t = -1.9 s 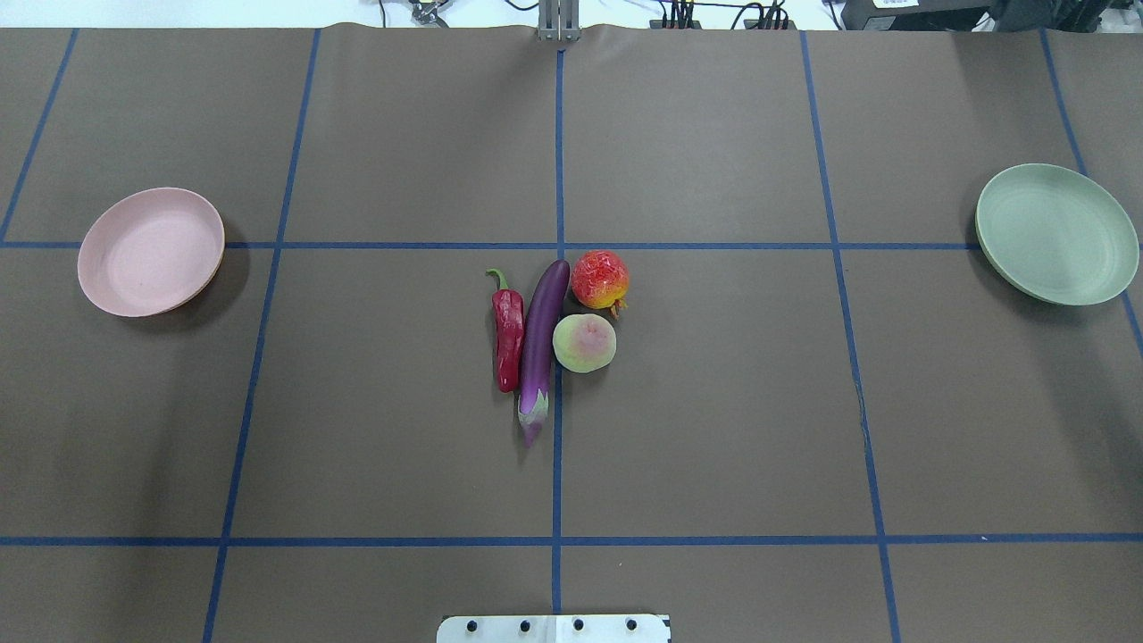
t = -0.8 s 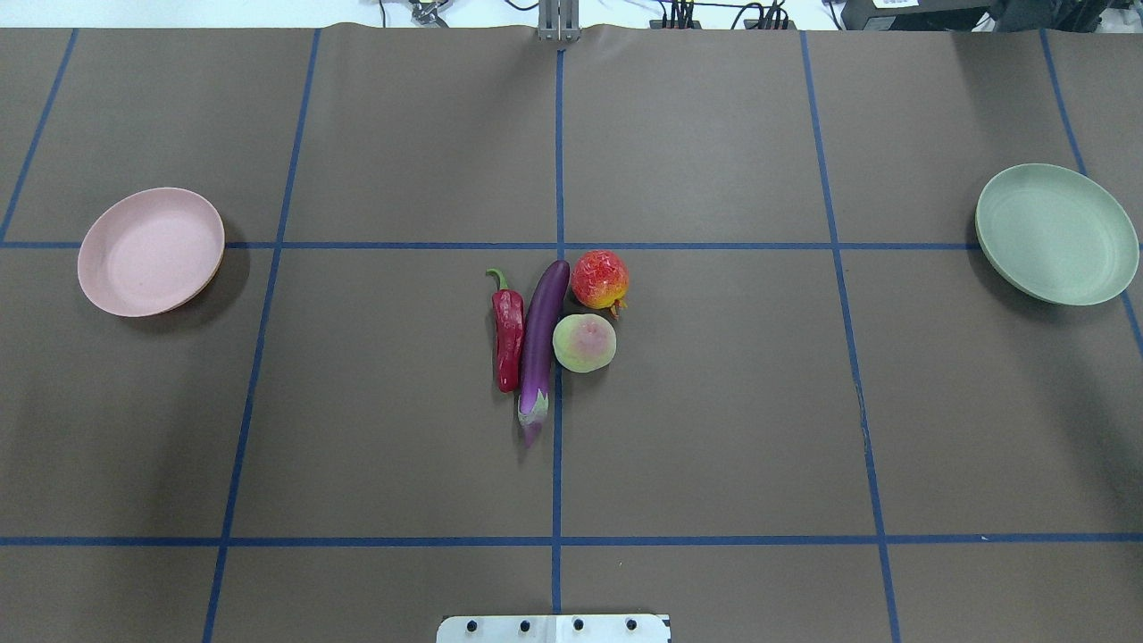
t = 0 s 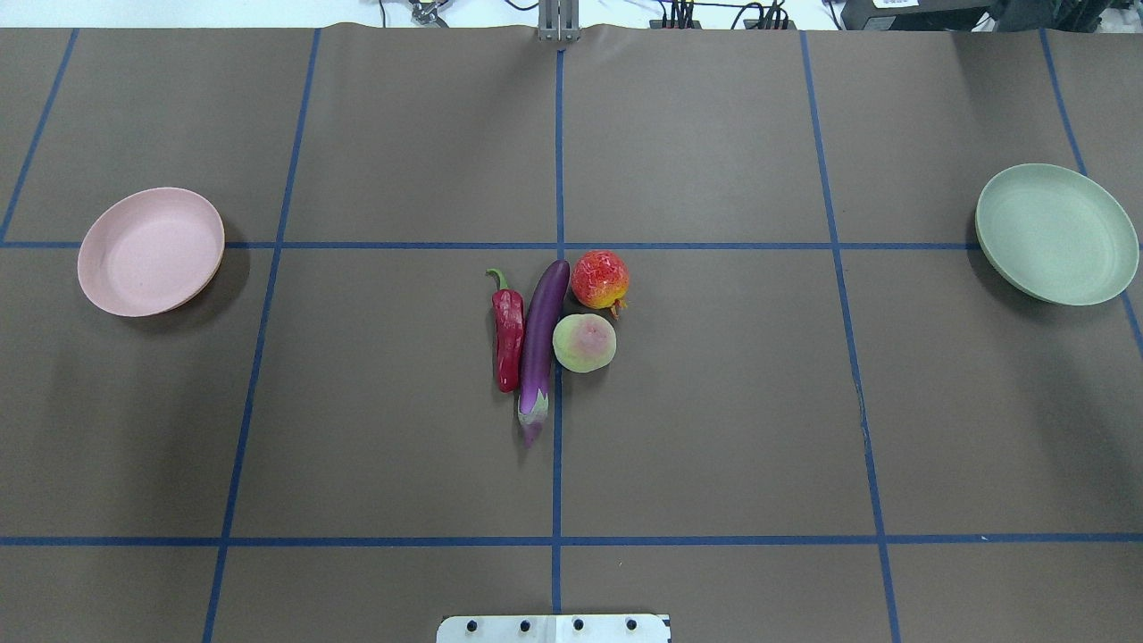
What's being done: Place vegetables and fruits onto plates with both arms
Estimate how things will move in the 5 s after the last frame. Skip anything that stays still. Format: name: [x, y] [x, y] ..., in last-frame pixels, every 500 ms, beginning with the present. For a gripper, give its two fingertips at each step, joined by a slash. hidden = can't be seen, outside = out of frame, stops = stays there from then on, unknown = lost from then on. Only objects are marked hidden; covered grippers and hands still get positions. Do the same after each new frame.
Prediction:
red pomegranate: [600, 280] [600, 280] [600, 280] [600, 280] [600, 280] [600, 280] [600, 280] [602, 282] [603, 259] [745, 160] [950, 110]
robot's right gripper: outside [1060, 176]/[1116, 156] [865, 161]/[922, 153] [719, 183]/[787, 184] [596, 219]/[666, 216] [569, 255]/[634, 248] [571, 270]/[634, 261] [571, 280]/[631, 270] [576, 263]/[626, 256] [669, 153]/[722, 147] [945, 92]/[993, 76]

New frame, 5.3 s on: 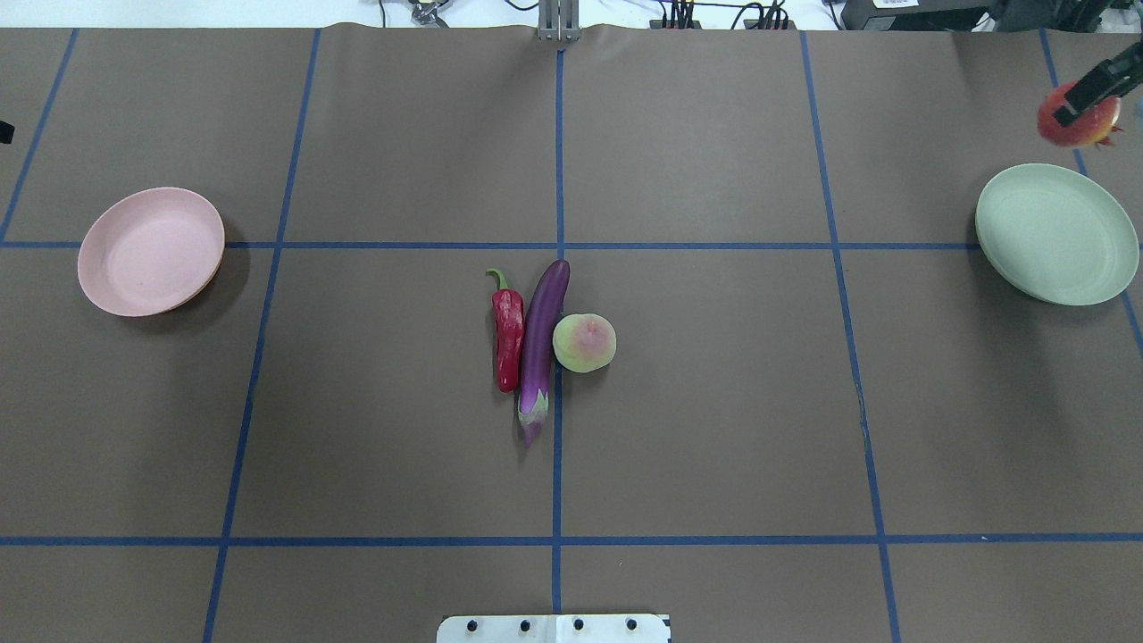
red pomegranate: [1077, 116] [1112, 155] [1099, 194] [1086, 224] [1089, 226] [1090, 228] [1086, 232] [1082, 230] [1083, 230] [1084, 230] hidden
green-pink peach: [584, 343] [584, 343] [584, 343] [584, 343] [584, 343] [584, 343] [584, 343] [584, 343] [586, 344] [606, 334] [711, 274]
robot's left gripper: outside/[10, 134] outside/[14, 132] outside/[15, 133] outside/[15, 134] outside/[16, 134] outside/[44, 143] stops
robot's right gripper: [1052, 119]/[1095, 99] [1101, 162]/[1141, 143] [1087, 206]/[1126, 190] [1064, 220]/[1109, 201] [983, 160]/[1039, 146] [773, 175]/[838, 175] [604, 270]/[674, 272] [549, 326]/[617, 326] [552, 340]/[618, 335] [560, 341]/[615, 333] [582, 279]/[638, 274]

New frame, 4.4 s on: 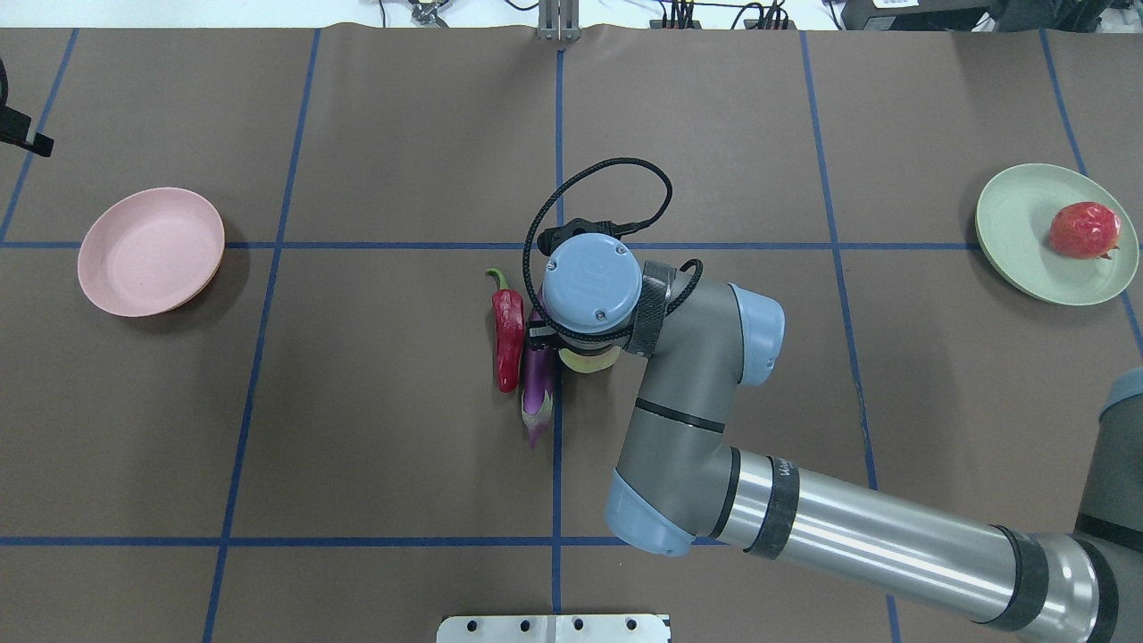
green-pink peach: [588, 345] [693, 285] [798, 224] [903, 164] [1008, 199] [1031, 229] [1032, 231] [1030, 233] stops
robot's left gripper: outside/[50, 146] outside/[49, 147] outside/[49, 147] outside/[52, 147] outside/[59, 152] [7, 150]/[68, 156] [84, 148]/[147, 150] [273, 184]/[338, 181] [451, 217]/[515, 215] [517, 262]/[580, 263] [536, 285]/[588, 290]
robot's right gripper: [559, 341]/[619, 333] [571, 297]/[626, 292] [685, 194]/[740, 184] [867, 162]/[916, 142] [987, 201]/[1032, 180] [1026, 228]/[1074, 206] [990, 193]/[1047, 173] stops

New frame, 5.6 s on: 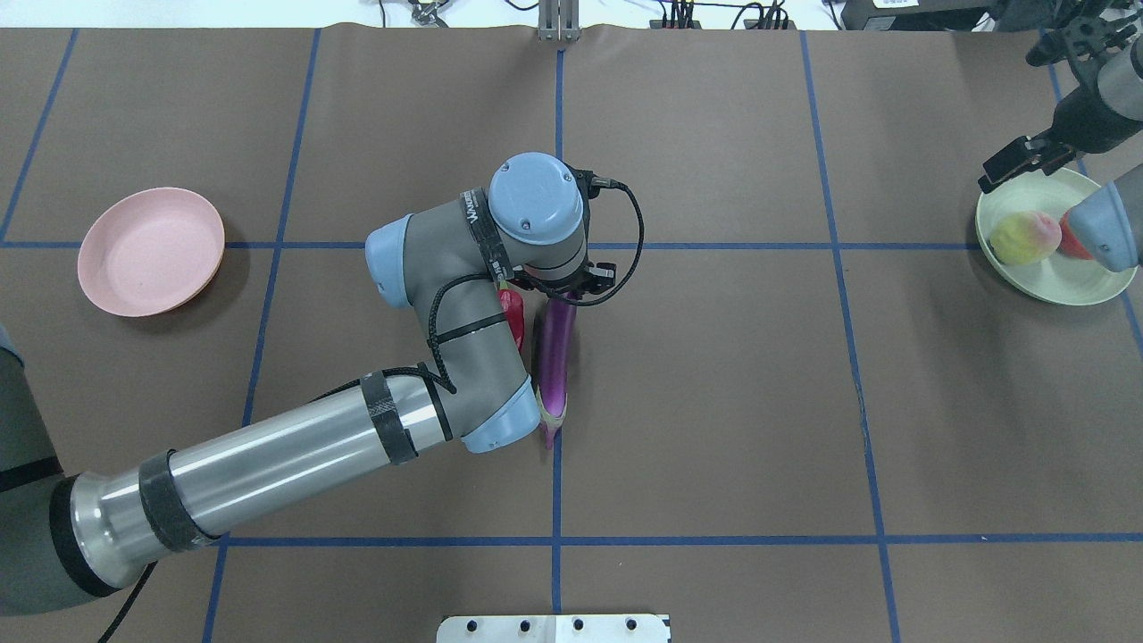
purple eggplant: [555, 348] [531, 292] [381, 234] [183, 244] [128, 259] [132, 281] [103, 271] [122, 282] stops
red chili pepper: [507, 334] [507, 334] [507, 334] [507, 334] [507, 334] [507, 334] [507, 334] [507, 334] [507, 334] [501, 319] [490, 291]
robot's left gripper: [554, 286]/[579, 289] [529, 231]/[553, 232] [401, 183]/[424, 188] [225, 188]/[246, 199] [156, 204]/[177, 217] [151, 194]/[195, 217] [235, 170]/[300, 182] [407, 253]/[473, 248] [471, 305]/[535, 297] [486, 318]/[531, 312] [485, 281]/[511, 279]

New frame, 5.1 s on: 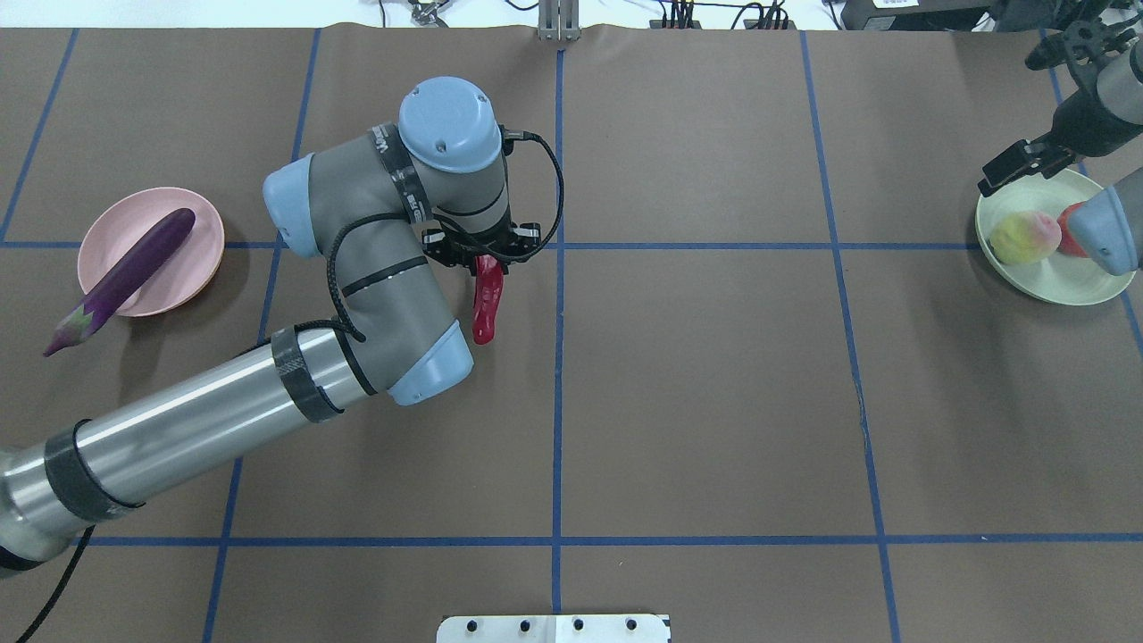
red chili pepper: [488, 286] [353, 224] [210, 225] [161, 251] [175, 255] [186, 257] stops
robot's left gripper: [475, 266]/[502, 265] [357, 200]/[382, 208] [208, 200]/[230, 213] [141, 209]/[180, 232] [106, 194]/[167, 218] outside/[66, 184] outside outside outside outside outside
robot's right gripper: [983, 191]/[1040, 174] [982, 190]/[1039, 173] [982, 189]/[1039, 171] [996, 174]/[1054, 156] [1091, 136]/outside outside outside outside outside outside outside

